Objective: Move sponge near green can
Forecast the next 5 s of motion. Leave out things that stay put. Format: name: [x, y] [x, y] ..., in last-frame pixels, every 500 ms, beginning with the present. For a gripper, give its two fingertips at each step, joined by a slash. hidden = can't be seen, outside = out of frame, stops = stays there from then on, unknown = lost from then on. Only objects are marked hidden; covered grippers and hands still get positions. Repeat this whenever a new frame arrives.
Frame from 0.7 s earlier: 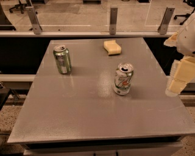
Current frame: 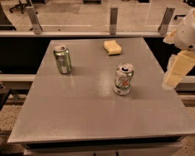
yellow sponge: [112, 48] [112, 48] [112, 48] [112, 48] [112, 48] [112, 48] [112, 48] [112, 47] [110, 47] [104, 46] [93, 49]
robot gripper: [166, 87]/[164, 41] [150, 71]/[157, 37] [135, 60]/[149, 35] [123, 55]/[141, 36] [116, 56]/[136, 39] [111, 56]/[132, 42] [109, 57]/[130, 43] [109, 56]/[124, 47] [109, 54]/[117, 49] [106, 54]/[112, 49] [97, 58]/[103, 52]

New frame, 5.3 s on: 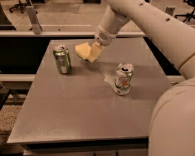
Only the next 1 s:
yellow sponge: [85, 52] [82, 58] [79, 63]
robot gripper: [90, 61]/[96, 56] [88, 67]/[93, 61] [85, 73]/[90, 67]

